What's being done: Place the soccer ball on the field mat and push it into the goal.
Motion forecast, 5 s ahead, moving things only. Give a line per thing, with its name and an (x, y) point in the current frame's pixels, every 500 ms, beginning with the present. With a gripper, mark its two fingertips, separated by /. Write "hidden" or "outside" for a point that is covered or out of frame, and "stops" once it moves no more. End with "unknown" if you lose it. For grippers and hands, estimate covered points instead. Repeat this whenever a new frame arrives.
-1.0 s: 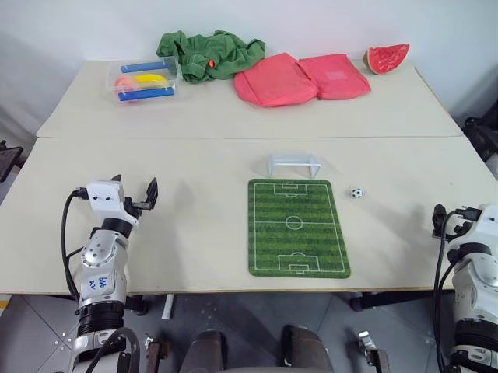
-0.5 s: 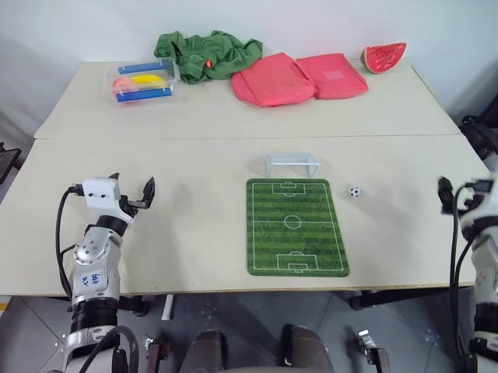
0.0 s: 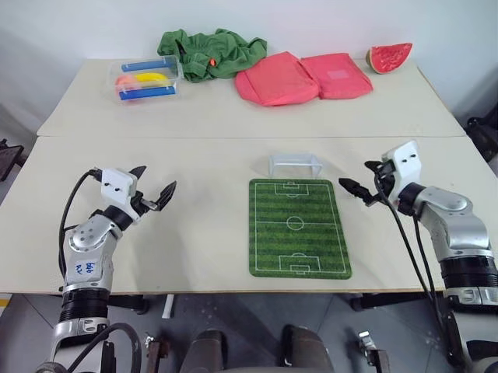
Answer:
small black and white soccer ball: (356, 193) (356, 193) (346, 209) (327, 235) (307, 254) (296, 260) (294, 259) (294, 259) (294, 260) (296, 242) (295, 194)
left gripper: (146, 166)/(176, 181) (145, 173)/(175, 188) (157, 184)/(182, 204) (178, 205)/(193, 233) (197, 225)/(205, 259) (201, 223)/(209, 257) (203, 221)/(212, 255) (205, 218)/(214, 252) (209, 218)/(218, 252) (211, 221)/(218, 256) (211, 213)/(219, 248)
right gripper: (338, 180)/(364, 163) (336, 196)/(360, 181) (330, 214)/(344, 202) (316, 242)/(320, 230) (301, 263)/(298, 249) (289, 269)/(286, 256) (287, 269)/(284, 253) (287, 266)/(283, 245) (288, 266)/(285, 251) (289, 258)/(288, 253) (301, 196)/(300, 191)

